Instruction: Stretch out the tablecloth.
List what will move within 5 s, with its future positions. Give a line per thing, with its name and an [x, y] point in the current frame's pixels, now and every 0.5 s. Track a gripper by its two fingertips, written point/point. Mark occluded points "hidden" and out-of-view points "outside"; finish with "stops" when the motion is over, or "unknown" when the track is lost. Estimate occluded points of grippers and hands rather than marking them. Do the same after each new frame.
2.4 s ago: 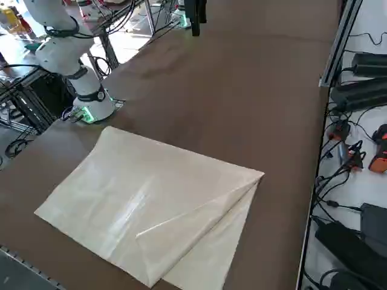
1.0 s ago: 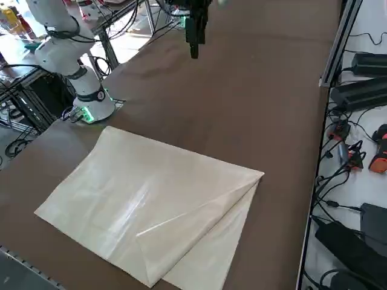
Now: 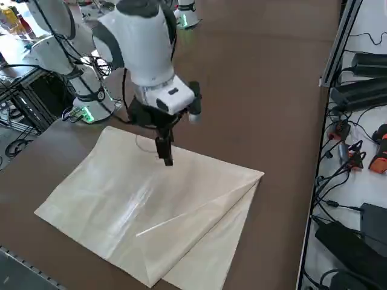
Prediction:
cream tablecloth: [155, 205] [155, 205] [155, 205] [155, 205] [155, 205] [155, 205] [155, 205] [155, 205] [155, 205] [158, 202] [160, 198]
gripper: [169, 163]/[171, 140] [176, 203]/[168, 181] [182, 224]/[170, 205] [182, 229]/[168, 212] [173, 237]/[160, 221] [167, 239]/[156, 223] [161, 243]/[151, 227] [160, 239]/[156, 233] [162, 233]/[161, 233] [176, 213]/[175, 213] [192, 191]/[191, 191]

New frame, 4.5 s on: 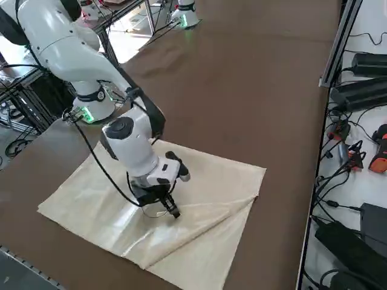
cream tablecloth: [158, 202] [160, 198] [161, 195] [163, 192] [166, 190] [168, 187] [169, 186] stops
gripper: [176, 213]/[175, 213] [192, 191]/[191, 191] [207, 164]/[207, 164] [217, 144]/[217, 143] [224, 129]/[224, 128] [231, 112]/[231, 111] [236, 105]/[236, 105] [243, 103]/[244, 103] [249, 107]/[249, 107] [251, 109]/[251, 109] [252, 109]/[252, 109]

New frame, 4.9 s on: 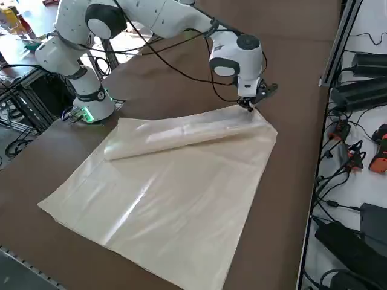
gripper: [252, 109]/[252, 109] [254, 109]/[254, 109] [257, 109]/[257, 109] [262, 108]/[262, 108] [265, 101]/[266, 101] [267, 101]/[268, 101] [270, 98]/[270, 98] [269, 96]/[269, 96] [269, 104]/[270, 104] [270, 109]/[272, 108] [271, 110]/[274, 110]

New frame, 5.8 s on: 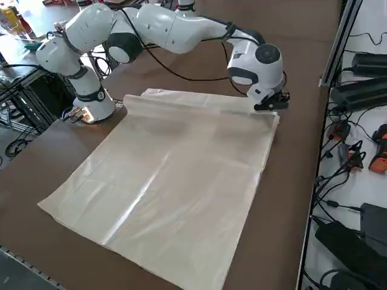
gripper: [272, 110]/[275, 109] [272, 109]/[275, 109] [273, 108]/[275, 108] [273, 103]/[275, 103] [274, 100]/[275, 100] [275, 95]/[276, 95] [277, 97]/[278, 97] [279, 100]/[281, 100] [275, 101]/[286, 100] [272, 99]/[293, 96] [277, 94]/[298, 84]

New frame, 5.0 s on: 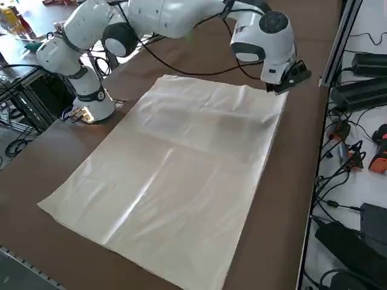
gripper: [277, 94]/[298, 84] [268, 104]/[284, 89] [256, 100]/[264, 82] [238, 77]/[244, 61] [219, 59]/[228, 45] [214, 56]/[225, 41] [213, 66]/[224, 51] [208, 87]/[216, 74] [207, 105]/[209, 102] [207, 115]/[207, 115] [207, 121]/[207, 121]

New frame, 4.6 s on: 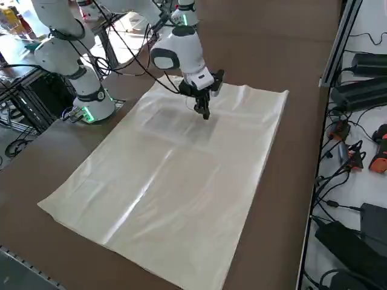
gripper: [207, 117]/[207, 117] [207, 121]/[207, 121] [209, 117]/[209, 117] [213, 112]/[213, 112] [218, 99]/[218, 99] [225, 84]/[225, 84] [230, 77]/[230, 77] [237, 79]/[241, 71] [238, 75]/[245, 61] [226, 53]/[235, 39] [208, 43]/[221, 29]

